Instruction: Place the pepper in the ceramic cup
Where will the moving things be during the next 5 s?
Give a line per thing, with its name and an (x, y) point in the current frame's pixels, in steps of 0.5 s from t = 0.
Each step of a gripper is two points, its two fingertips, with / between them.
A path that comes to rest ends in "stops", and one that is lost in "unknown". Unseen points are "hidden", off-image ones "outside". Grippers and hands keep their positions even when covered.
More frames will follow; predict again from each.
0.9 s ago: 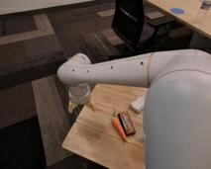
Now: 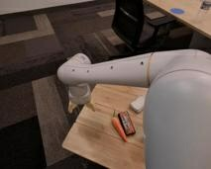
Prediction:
robot's right gripper: (74, 111)/(94, 109) (74, 111)/(94, 109) (74, 111)/(94, 109) (74, 111)/(94, 109) (74, 111)/(94, 109) (74, 111)/(94, 109) (74, 111)/(94, 109) (78, 111)/(98, 107) (86, 114)/(105, 107) (89, 116)/(107, 107) (92, 116)/(109, 107)

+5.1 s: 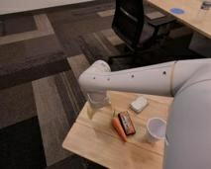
orange pepper: (119, 128) (119, 128) (119, 128) (119, 128) (119, 128) (119, 128) (118, 128) (117, 128) (119, 117) (125, 105) (136, 106)
robot's right gripper: (93, 116)/(110, 107) (99, 118)/(115, 109) (100, 121)/(115, 112) (104, 124)/(119, 115) (102, 122)/(116, 112) (101, 123)/(116, 113) (103, 123)/(115, 115) (108, 117)/(109, 116) (108, 105)/(109, 104) (116, 95)/(117, 94) (126, 96)/(127, 95)

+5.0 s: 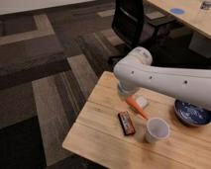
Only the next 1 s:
orange pepper: (136, 106) (145, 113) (152, 120)
robot's right gripper: (126, 96)/(127, 95) (135, 102)/(136, 101) (141, 105)/(142, 104)

